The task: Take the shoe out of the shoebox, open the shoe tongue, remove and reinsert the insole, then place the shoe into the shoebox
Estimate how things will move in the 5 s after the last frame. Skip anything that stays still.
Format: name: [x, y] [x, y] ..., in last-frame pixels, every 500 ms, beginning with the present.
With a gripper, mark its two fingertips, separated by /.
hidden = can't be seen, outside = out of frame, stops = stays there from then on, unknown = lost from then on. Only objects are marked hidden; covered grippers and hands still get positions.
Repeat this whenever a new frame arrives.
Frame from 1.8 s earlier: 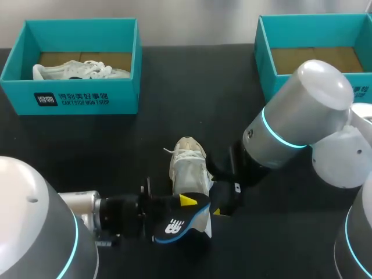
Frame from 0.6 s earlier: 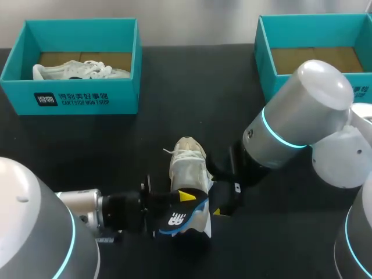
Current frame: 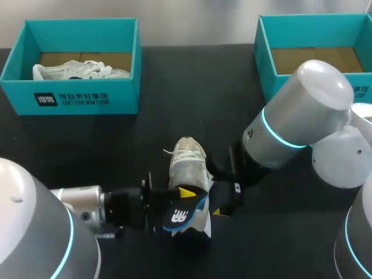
black insole with blue edge: [185, 203] [188, 198] [190, 194] [191, 194] [191, 192] [191, 190] [189, 194] [191, 191] [190, 188] [191, 186] [192, 185]
robot's left gripper: [194, 199]/[195, 202] [195, 197]/[195, 199] [196, 193]/[196, 196] [199, 192]/[199, 197] [198, 186]/[199, 197] [199, 192]/[199, 195] [197, 196]/[197, 198] [200, 192]/[201, 194] [199, 188]/[199, 195] [198, 195]/[198, 197] [200, 193]/[200, 195]

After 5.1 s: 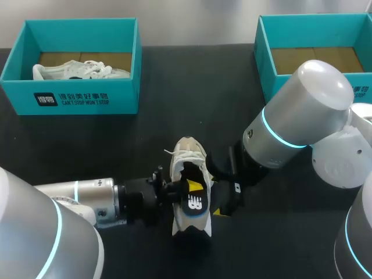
black insole with blue edge: [192, 185] [191, 183] [190, 182] [190, 182] [190, 182] [190, 181] [190, 180] [191, 178] stops
robot's left gripper: [201, 192]/[201, 194] [201, 184]/[202, 193] [199, 194]/[199, 196] [198, 194]/[198, 196] [203, 187]/[203, 194] [199, 188]/[199, 194] [200, 195]/[200, 198] [205, 190]/[205, 195] [201, 186]/[202, 198] [198, 197]/[198, 200] [205, 193]/[205, 196]

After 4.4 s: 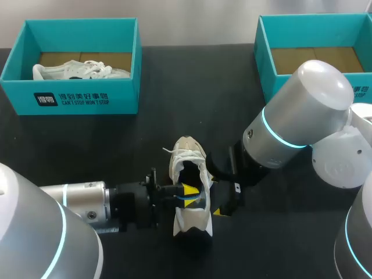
robot's left gripper: [197, 194]/[197, 199] [203, 194]/[203, 196] [202, 185]/[202, 194] [199, 184]/[199, 199] [194, 189]/[191, 203] [184, 191]/[179, 206] [169, 187]/[163, 199] [154, 176]/[144, 186] [124, 178]/[117, 181] [117, 178]/[116, 178] [121, 177]/[120, 177]
robot's right gripper: [217, 216]/[215, 186] [217, 216]/[215, 186] [217, 216]/[215, 186] [217, 216]/[215, 186] [217, 216]/[215, 186] [227, 212]/[224, 183] [254, 203]/[246, 174] [268, 198]/[258, 168] [269, 198]/[259, 168] [280, 197]/[270, 167] [282, 199]/[272, 169]

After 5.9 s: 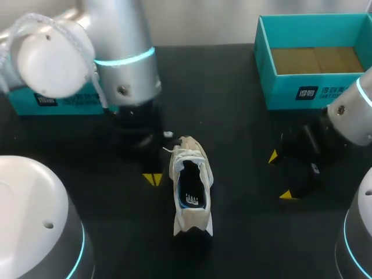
robot's left gripper: [154, 186]/[153, 186] [181, 188]/[180, 188] [189, 197]/[188, 197] [182, 201]/[181, 201] [180, 208]/[179, 208] [190, 208]/[189, 208] [194, 216]/[193, 216] [198, 212]/[197, 212] [200, 209]/[200, 209] [202, 216]/[202, 216] [202, 206]/[201, 206]

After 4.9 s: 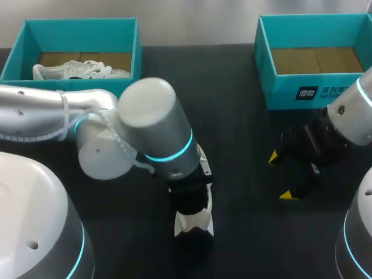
robot's left gripper: [202, 207]/[201, 207] [192, 207]/[191, 207] [186, 209]/[186, 208] [195, 202]/[194, 202] [192, 217]/[191, 217] [192, 217]/[192, 217] [195, 199]/[194, 199] [191, 195]/[190, 195] [198, 199]/[186, 200] [209, 196]/[177, 202] [209, 191]/[176, 198]

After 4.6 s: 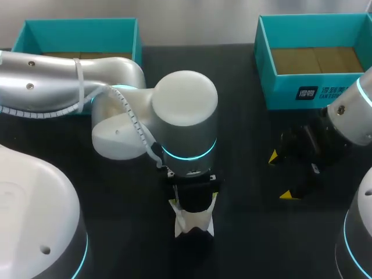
robot's left gripper: [209, 197]/[176, 203] [209, 189]/[176, 196] [209, 187]/[177, 194] [207, 189]/[174, 196] [203, 184]/[170, 192] [206, 178]/[173, 184] [208, 175]/[174, 177] [202, 166]/[167, 166] [199, 143]/[166, 144] [203, 129]/[174, 131] [194, 138]/[179, 139]

